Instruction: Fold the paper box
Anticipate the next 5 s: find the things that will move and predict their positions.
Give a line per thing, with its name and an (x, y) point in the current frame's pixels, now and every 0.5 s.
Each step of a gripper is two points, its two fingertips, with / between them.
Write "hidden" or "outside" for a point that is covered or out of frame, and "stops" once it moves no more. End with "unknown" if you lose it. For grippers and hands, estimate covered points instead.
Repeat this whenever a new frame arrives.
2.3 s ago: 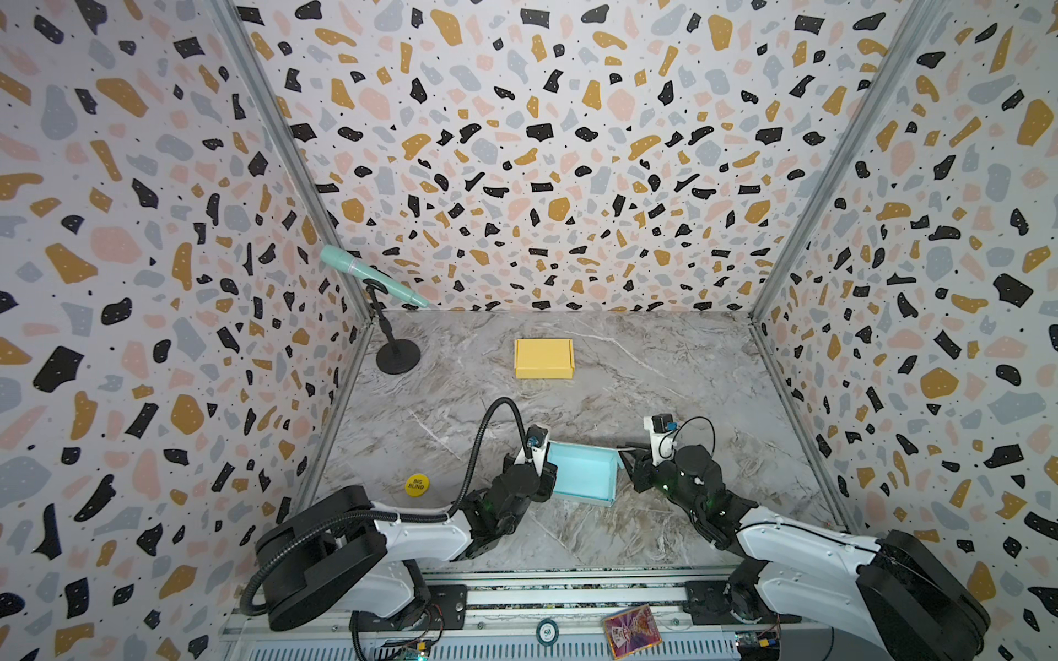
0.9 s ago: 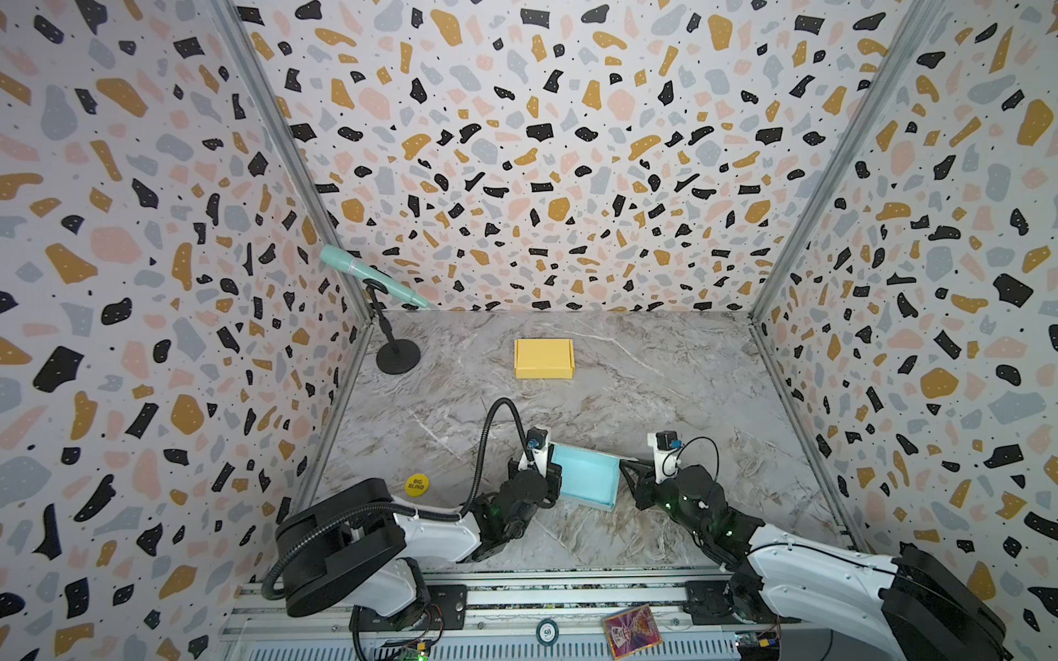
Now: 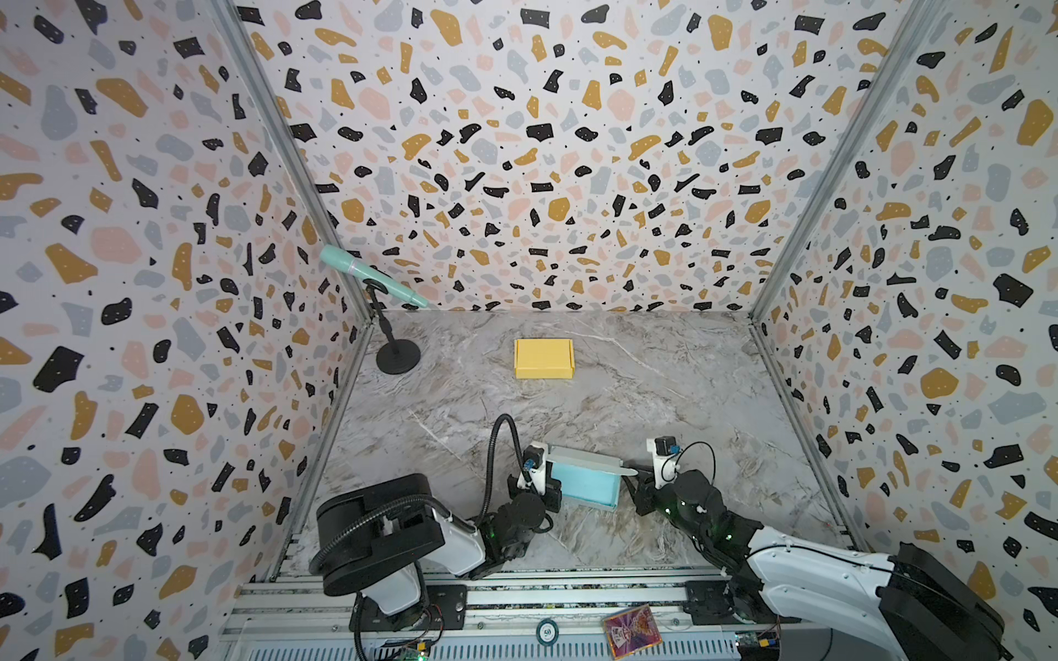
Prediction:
left gripper: (549, 478)/(560, 484) (550, 481)/(562, 487) (555, 483)/(569, 491) (555, 485)/(569, 494) (554, 487)/(569, 497) (532, 481)/(580, 504) (522, 476)/(582, 499) (540, 467)/(580, 483) (558, 458)/(579, 468) stops
right gripper: (623, 468)/(625, 478) (641, 461)/(640, 471) (641, 435)/(638, 443) (625, 449)/(627, 460) (608, 464)/(615, 478) (605, 464)/(613, 478) (607, 466)/(615, 479) (607, 468)/(616, 481) (608, 469)/(616, 482) (613, 471)/(620, 486) (614, 485)/(623, 499)

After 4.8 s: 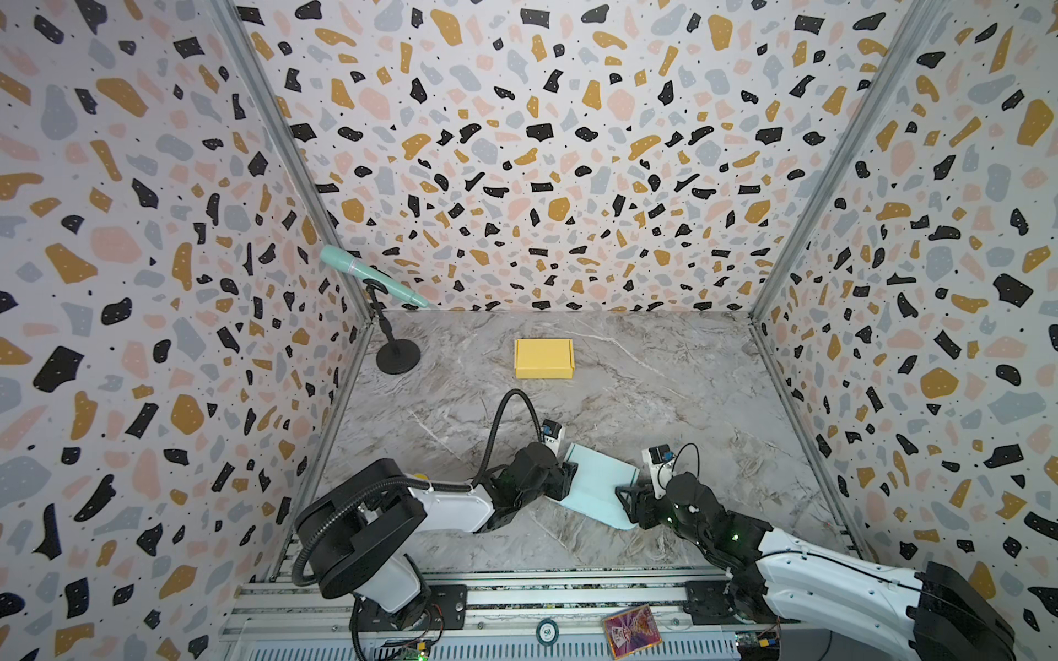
left gripper: (560, 458)/(577, 466) (555, 464)/(571, 473) (550, 471)/(565, 479) (548, 476)/(561, 485) (550, 487)/(562, 496) (552, 493)/(565, 502) (555, 497)/(569, 505) (558, 500)/(573, 506) stops
right gripper: (615, 487)/(623, 502) (613, 481)/(622, 495) (612, 474)/(620, 487) (610, 479)/(620, 492) (607, 507)/(616, 521) stops

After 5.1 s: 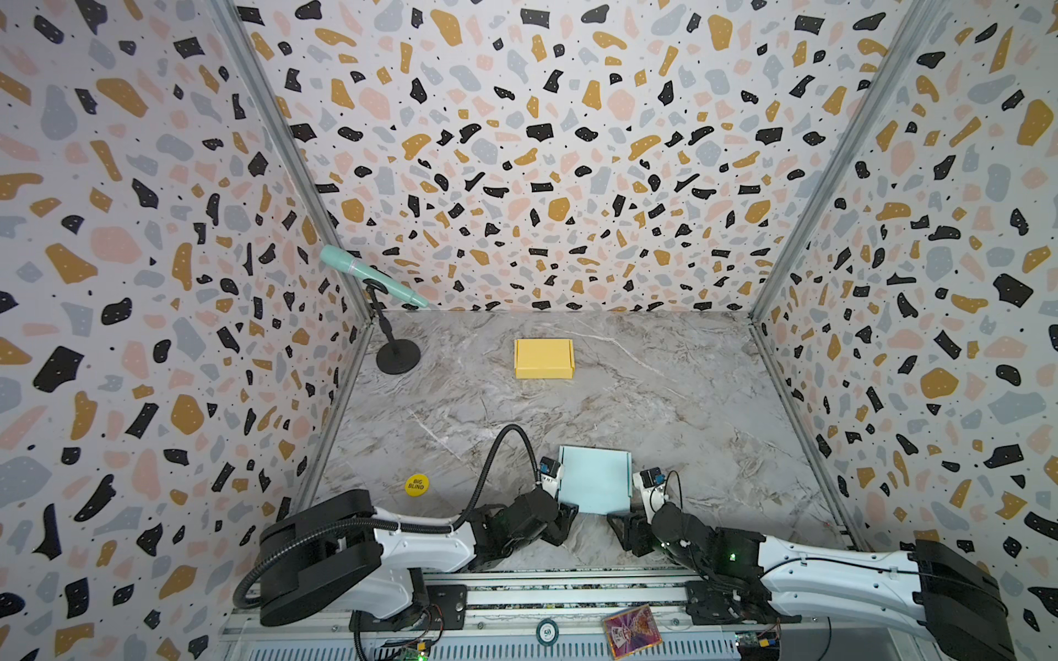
light blue paper box: (595, 479) (597, 479) (597, 479) (601, 477) (603, 472) (606, 468) (607, 468) stops
left gripper: (562, 501)/(579, 507) (562, 501)/(577, 506) (561, 499)/(575, 504) (563, 497)/(576, 502) (568, 493)/(580, 499) (571, 490)/(583, 497) (566, 485)/(579, 493) (575, 479)/(587, 487) (589, 480)/(601, 489) stops
right gripper: (607, 516)/(617, 529) (613, 514)/(622, 527) (614, 514)/(622, 527) (615, 508)/(624, 521) (617, 476)/(625, 491) (614, 453)/(623, 468) (606, 442)/(617, 457) (601, 430)/(612, 445) (596, 430)/(606, 444) stops

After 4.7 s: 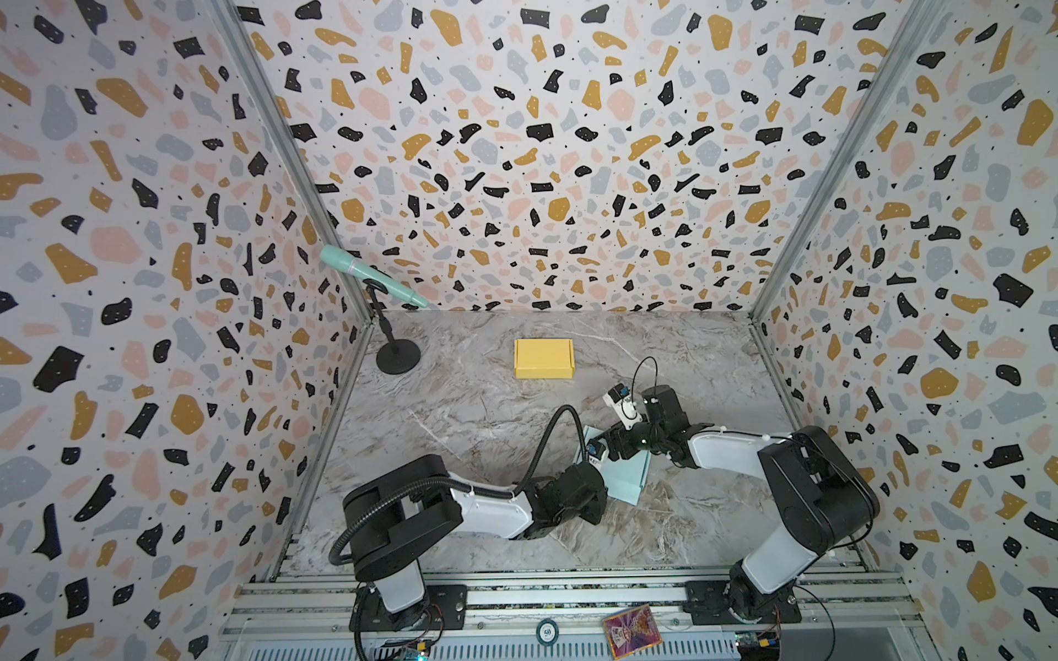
left gripper: (595, 479)/(607, 489) (595, 478)/(608, 488) (595, 478)/(608, 487) (591, 480)/(605, 489) (585, 479)/(600, 489) (569, 467)/(585, 478) (550, 457)/(561, 465) (554, 459)/(566, 467) (560, 452)/(573, 462) (571, 437)/(583, 447) (569, 440)/(582, 450)
right gripper: (597, 436)/(607, 451) (596, 436)/(606, 452) (594, 436)/(604, 453) (590, 438)/(602, 456) (594, 437)/(611, 458) (611, 445)/(630, 471) (621, 479)/(640, 506) (620, 486)/(640, 513) (620, 487)/(639, 515) (617, 490)/(635, 517) (609, 484)/(628, 508)

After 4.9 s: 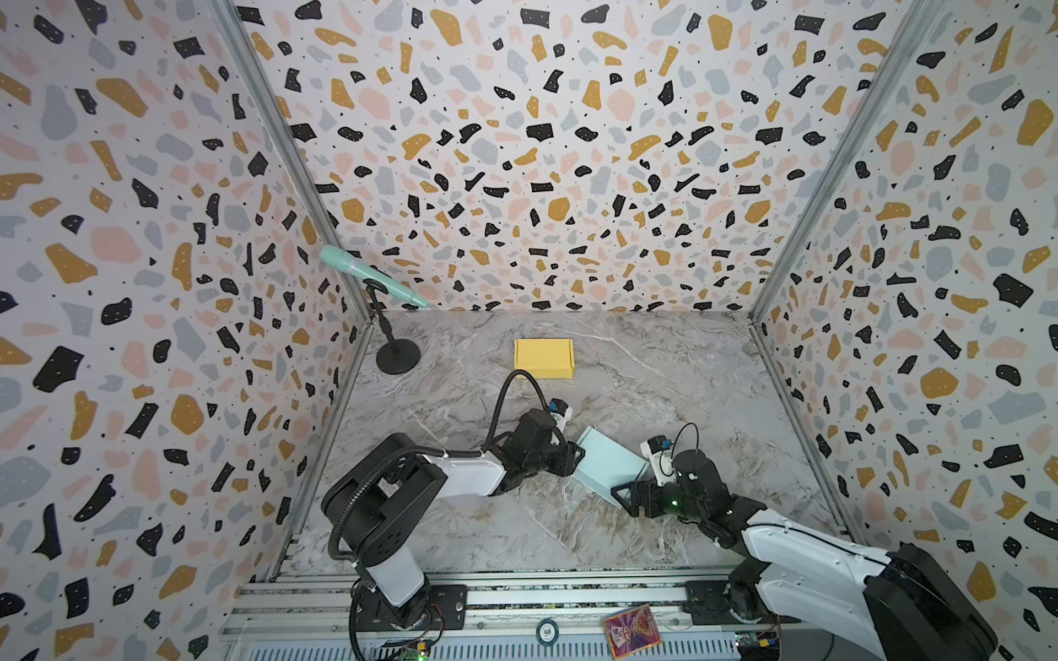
light blue paper box: (608, 466) (592, 451) (555, 423) (547, 418) stops
left gripper: (572, 441)/(585, 451) (559, 435)/(570, 445) (524, 415)/(536, 423) (516, 410)/(526, 418) (516, 410)/(526, 418) (519, 410)/(531, 420) (521, 415)/(536, 420) (498, 423)/(511, 425) (438, 435)/(470, 419) (392, 442)/(455, 420) (389, 437)/(455, 425)
right gripper: (612, 489)/(632, 514) (597, 463)/(613, 483) (562, 428)/(577, 446) (550, 425)/(565, 441) (549, 425)/(564, 443) (546, 425)/(562, 443) (552, 420)/(569, 440) (617, 423)/(632, 456) (678, 418)/(681, 455) (707, 420)/(702, 454) (707, 424)/(704, 459)

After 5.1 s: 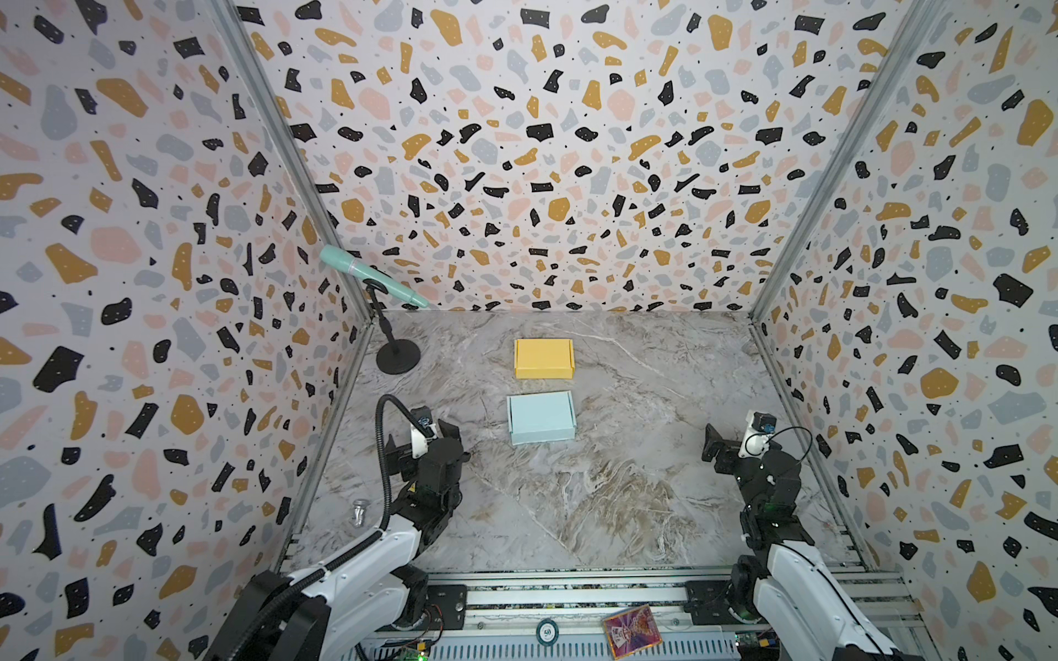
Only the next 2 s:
left gripper: (388, 436)/(455, 426) (385, 431)/(444, 418) (382, 426)/(433, 410) stops
right gripper: (707, 425)/(704, 459) (700, 419)/(696, 453) (693, 413)/(688, 446) stops

